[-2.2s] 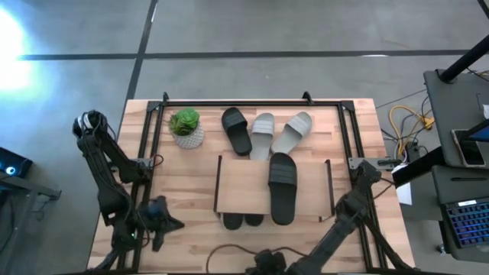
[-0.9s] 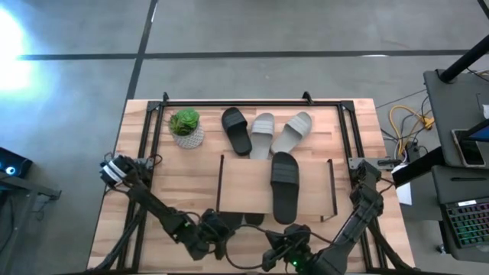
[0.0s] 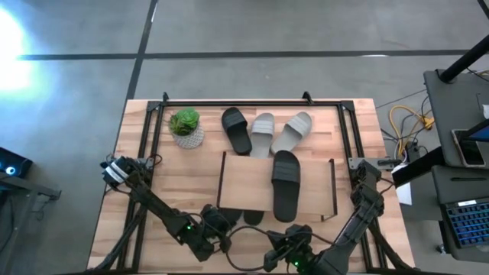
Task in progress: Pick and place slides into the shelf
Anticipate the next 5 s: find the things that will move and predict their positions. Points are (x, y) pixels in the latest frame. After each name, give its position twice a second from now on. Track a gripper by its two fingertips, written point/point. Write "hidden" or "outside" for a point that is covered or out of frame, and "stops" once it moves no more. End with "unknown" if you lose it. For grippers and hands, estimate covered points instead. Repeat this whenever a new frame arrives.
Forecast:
robot's left gripper: (236, 223)/(236, 223) (226, 237)/(226, 237) (206, 205)/(206, 205) (214, 197)/(214, 197) (223, 202)/(223, 202) (221, 215)/(221, 215) (215, 218)/(215, 218) (201, 193)/(201, 193) (194, 167)/(194, 167) (210, 163)/(210, 163) (218, 137)/(218, 137)
robot's right gripper: (267, 231)/(268, 231) (280, 258)/(280, 258) (279, 262)/(280, 262) (277, 259)/(277, 259) (276, 258)/(277, 258) (277, 258)/(277, 258) (278, 259)/(278, 259) (275, 251)/(275, 251) (268, 212)/(268, 212) (271, 166)/(271, 165) (271, 143)/(271, 143)

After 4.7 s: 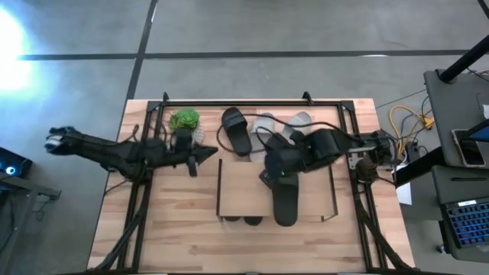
black slide: (237, 131) (237, 131) (237, 131) (237, 131) (237, 131) (235, 130) (234, 126) (235, 119) (235, 112) (242, 141) (251, 178)
robot's left gripper: (218, 149)/(218, 149) (218, 135)/(218, 135) (232, 115)/(236, 124) (234, 117)/(238, 126) (230, 122)/(232, 130) (227, 113)/(229, 122) (228, 115)/(229, 122) (229, 113)/(229, 113) (228, 97)/(228, 97) (242, 129)/(242, 129) (246, 161)/(246, 161)
robot's right gripper: (270, 158)/(270, 158) (272, 132)/(272, 131) (279, 123)/(286, 116) (310, 113)/(320, 107) (305, 114)/(315, 109) (300, 112)/(310, 107) (300, 112)/(310, 107) (301, 110)/(311, 105) (301, 110)/(311, 104) (304, 102)/(315, 98) (303, 109)/(313, 103)

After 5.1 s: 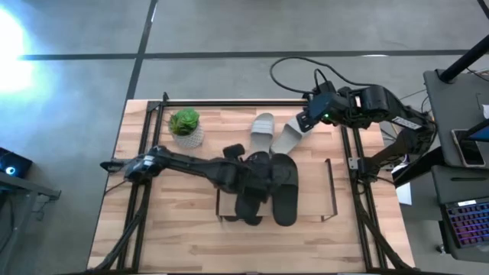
robot's left gripper: (248, 167)/(248, 167) (249, 170)/(249, 170) (252, 171)/(255, 179) (241, 165)/(246, 175) (227, 194)/(227, 197) (236, 208)/(236, 208) (239, 205)/(239, 205) (230, 182)/(230, 182) (231, 172)/(231, 172) (238, 173)/(238, 173) (235, 170)/(235, 170)
robot's right gripper: (304, 109)/(313, 103) (305, 113)/(314, 107) (305, 114)/(314, 107) (305, 126)/(313, 119) (314, 169)/(316, 165) (326, 182)/(326, 182) (326, 189)/(326, 189) (313, 181)/(313, 181) (301, 177)/(301, 177) (301, 176)/(301, 175) (311, 177)/(311, 177)

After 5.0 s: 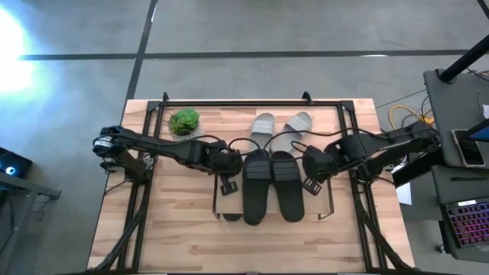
light gray slide: (292, 134) (292, 134) (292, 134) (292, 134) (292, 134) (292, 134) (292, 134) (291, 134) (293, 130) (296, 126) (310, 126)
robot's left gripper: (235, 170)/(235, 170) (241, 190)/(241, 190) (242, 191)/(242, 191) (234, 188)/(234, 188) (229, 136)/(231, 140) (223, 99)/(226, 107) (218, 87)/(222, 94) (217, 88)/(221, 95) stops
robot's right gripper: (311, 177)/(311, 177) (311, 197)/(311, 197) (303, 201)/(303, 201) (314, 185)/(314, 184) (314, 146)/(317, 138) (307, 124)/(313, 117) (299, 134)/(305, 127) (294, 131)/(299, 123) (299, 121)/(304, 114) (301, 117)/(301, 117) (314, 85)/(314, 85)

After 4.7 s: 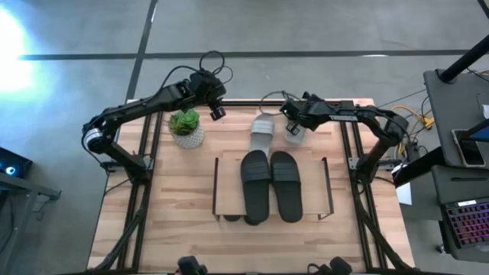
light gray slide: (296, 124) (319, 127) (334, 155) (346, 217) (342, 255) (329, 260) (318, 253) (308, 247) stops
robot's left gripper: (218, 89)/(221, 96) (221, 94)/(224, 101) (228, 103)/(231, 110) (230, 110)/(233, 117) (231, 110)/(234, 116) (231, 110)/(234, 117) (230, 110)/(234, 117) (229, 111)/(233, 118) stops
robot's right gripper: (302, 111)/(302, 111) (326, 79)/(326, 79) (336, 139)/(336, 139) (346, 206)/(346, 206) (351, 246)/(351, 246) (334, 245)/(334, 245) (315, 233)/(315, 233) (312, 232)/(314, 228) (319, 261)/(324, 249) outside outside

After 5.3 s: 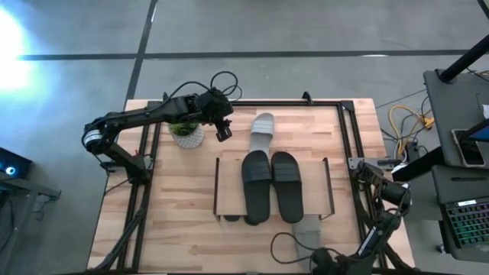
light gray slide: (307, 241) (301, 223) (299, 218) stops
robot's left gripper: (227, 113)/(230, 120) (227, 113)/(230, 120) (229, 120)/(232, 126) (226, 121)/(229, 127) (232, 115)/(234, 121) (227, 103)/(228, 110) (215, 99)/(217, 106) stops
robot's right gripper: (314, 273)/(314, 273) (305, 256)/(305, 256) (310, 252)/(310, 252) (317, 206)/(317, 206) (311, 134)/(313, 132) (287, 120)/(294, 111) (271, 127)/(273, 116) (266, 133)/(268, 123) (264, 136)/(266, 125) (263, 134)/(265, 124) (268, 119)/(268, 119)

